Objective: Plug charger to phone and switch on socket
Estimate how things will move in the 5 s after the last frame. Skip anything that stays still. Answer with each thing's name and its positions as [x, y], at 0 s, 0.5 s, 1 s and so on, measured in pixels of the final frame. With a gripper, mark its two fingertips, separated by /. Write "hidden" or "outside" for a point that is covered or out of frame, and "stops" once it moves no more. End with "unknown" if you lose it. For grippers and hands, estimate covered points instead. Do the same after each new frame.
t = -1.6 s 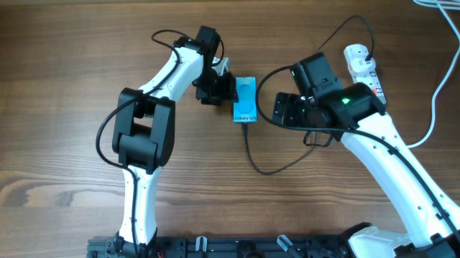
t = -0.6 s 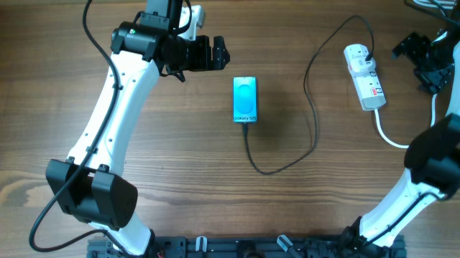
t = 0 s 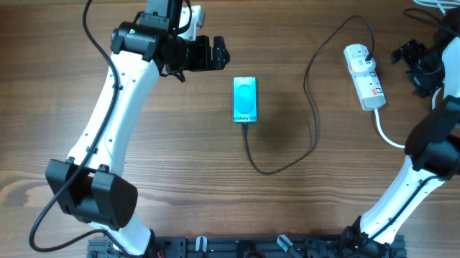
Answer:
robot's right gripper: [395, 64]/[416, 90] [377, 71]/[399, 95] [378, 72]/[400, 96] [376, 73]/[398, 96] [374, 75]/[397, 98] [365, 79]/[389, 102] [395, 68]/[425, 99] [349, 139]/[388, 161] [348, 135]/[387, 157] [330, 127]/[368, 125] [321, 138]/[360, 125]

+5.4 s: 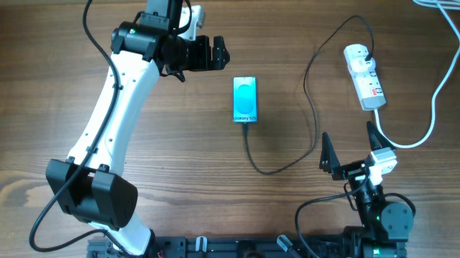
robot's left gripper: [194, 61]/[228, 59] [194, 61]/[228, 59] [194, 61]/[228, 59] [194, 61]/[228, 59] [194, 61]/[228, 59] [160, 87]/[197, 86] [126, 130]/[162, 125] [128, 145]/[166, 146] [128, 135]/[165, 139] [113, 139]/[150, 134] [113, 138]/[152, 136]
robot's right gripper: [325, 133]/[366, 122] [328, 134]/[368, 129] [333, 132]/[373, 130] stops

